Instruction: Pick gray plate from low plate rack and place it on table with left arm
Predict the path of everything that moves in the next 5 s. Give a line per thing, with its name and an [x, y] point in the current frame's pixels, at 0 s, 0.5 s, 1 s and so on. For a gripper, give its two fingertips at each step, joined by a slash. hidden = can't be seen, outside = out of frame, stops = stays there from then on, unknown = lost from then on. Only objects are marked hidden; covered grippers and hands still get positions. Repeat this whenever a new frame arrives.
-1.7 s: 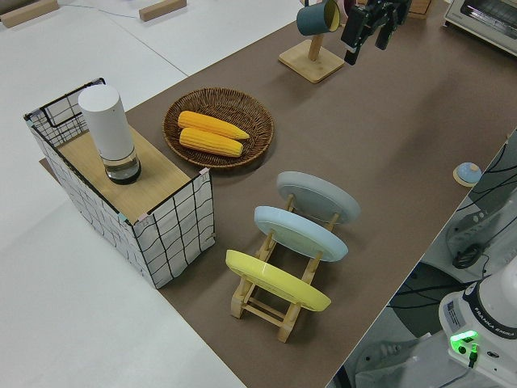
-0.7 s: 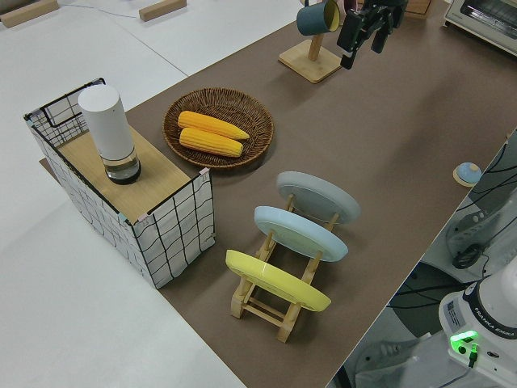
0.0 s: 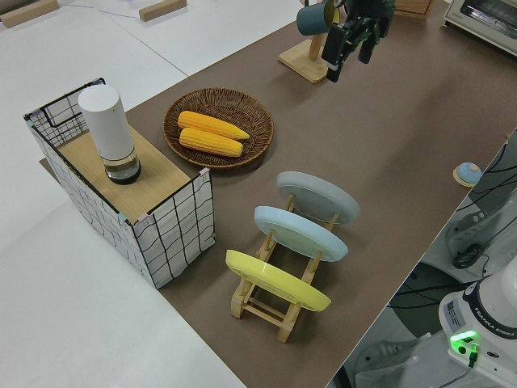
gray plate: [318, 198] [318, 198] [318, 198] [318, 198] [318, 198] [319, 197] [321, 196] [323, 195] [330, 184] [353, 157] [385, 124]
robot's left gripper: [360, 63]/[332, 80] [344, 84]/[311, 101] [329, 114]/[296, 132] [323, 142]/[292, 161] [319, 163]/[290, 182] [316, 175]/[288, 195] [308, 184]/[296, 193] [303, 188]/[300, 189] [308, 181]/[305, 183] [326, 149]/[324, 150] [363, 116]/[361, 118]

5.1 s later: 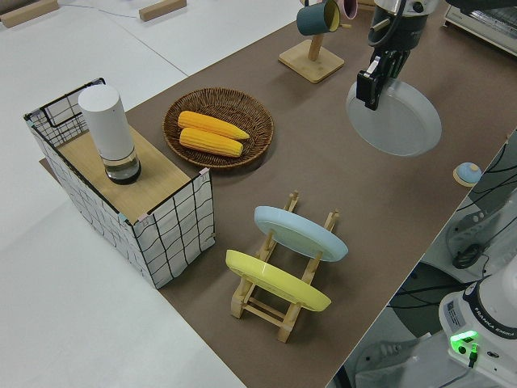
gray plate: [393, 116] [410, 103] [403, 107] [384, 119] [371, 140] [366, 152] [363, 159] [361, 164] [359, 167] stops
robot's left gripper: [371, 109]/[370, 111] [391, 93]/[389, 96] [380, 101]/[379, 103] [363, 114]/[361, 117] [351, 135]/[349, 137] [345, 148]/[343, 150] [348, 147]/[338, 157] [352, 133]/[326, 155] [348, 117]/[320, 137] [359, 79]/[329, 99] [371, 50]/[341, 71]

